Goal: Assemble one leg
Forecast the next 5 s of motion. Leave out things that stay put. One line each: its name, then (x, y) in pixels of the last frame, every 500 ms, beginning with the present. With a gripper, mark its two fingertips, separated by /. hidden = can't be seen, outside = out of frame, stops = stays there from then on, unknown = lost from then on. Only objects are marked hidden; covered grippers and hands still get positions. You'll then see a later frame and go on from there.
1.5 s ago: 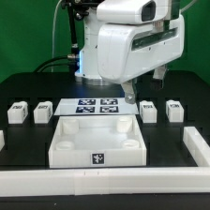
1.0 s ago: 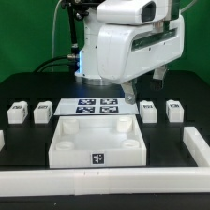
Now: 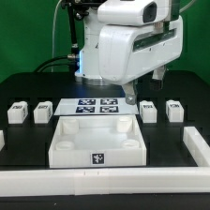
white square tabletop: (97, 140) (97, 140) (97, 140) (98, 141) (98, 141) (99, 141) (121, 144) (143, 147) (149, 149) (151, 150) (151, 150)
robot gripper: (133, 105)/(156, 91) (121, 117)/(135, 100) (109, 130)/(114, 110) (102, 136)/(101, 117) (101, 133)/(101, 121) (100, 130)/(100, 125) (119, 133)/(119, 127) (138, 136)/(137, 130) (143, 138)/(142, 133) (144, 142)/(142, 131) (144, 146)/(140, 126)

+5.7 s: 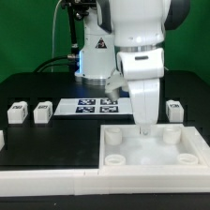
white table leg with tags: (175, 111) (175, 111) (175, 111) (175, 111) (175, 111) (175, 111) (175, 111) (175, 111) (177, 111) (180, 111) (180, 111)
robot gripper: (145, 137)/(140, 115) (157, 123)/(169, 104) (164, 112)/(193, 99) (167, 107)/(205, 101) (166, 105)/(206, 101) (160, 104)/(201, 102) (162, 105)/(201, 103) (162, 109)/(201, 108) (164, 112)/(195, 111) (170, 113)/(187, 113) (170, 113)/(187, 113)

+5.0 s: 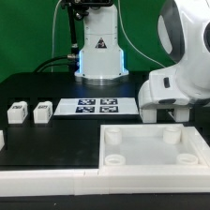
white table leg with tags: (180, 111) (176, 96) (179, 84) (184, 73) (190, 70) (187, 79) (190, 103) (192, 120) (192, 130) (190, 134) (190, 137)
robot gripper: (170, 113)/(187, 113) (165, 98)/(183, 97) (169, 84)/(187, 83) (172, 72)/(193, 70) (177, 68)/(203, 65) (174, 77)/(200, 74) (177, 100)/(204, 97) (179, 118)/(205, 113) (179, 127)/(205, 123) (177, 133)/(202, 130) (173, 137)/(205, 133)

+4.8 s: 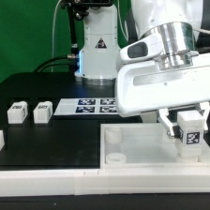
robot gripper: (177, 136)/(202, 133) (168, 139)/(208, 134) (165, 141)/(208, 134) (165, 135)/(208, 128) (166, 129)/(208, 121) (167, 134)/(208, 126) (171, 134)/(208, 124) (178, 131)/(208, 126) (177, 129)/(205, 130) (174, 127)/(195, 136) (179, 127)/(192, 138)

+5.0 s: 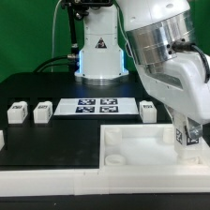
robot gripper: (179, 127)/(192, 138) (171, 127)/(206, 137) (168, 131)/(208, 132) (168, 131)/(207, 131) (169, 132)/(205, 131) (168, 132)/(204, 131) (165, 132)/(207, 132) (161, 133)/(208, 133) (170, 133)/(202, 133) (173, 131)/(200, 133) (183, 126)/(194, 136)

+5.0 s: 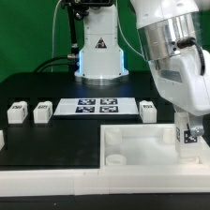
white table leg with tags: (187, 137) (189, 138) (189, 138) (189, 138) (188, 139) (189, 139) (191, 140) (191, 140) (191, 140) (190, 140) (187, 140)
robot gripper: (183, 126)/(194, 136) (179, 129)/(199, 136) (166, 134)/(208, 133) (169, 132)/(208, 127) (174, 129)/(203, 132) (179, 128)/(205, 136) (183, 126)/(206, 141) (173, 131)/(208, 134) (169, 133)/(208, 130) (177, 131)/(202, 135) (177, 129)/(194, 138)

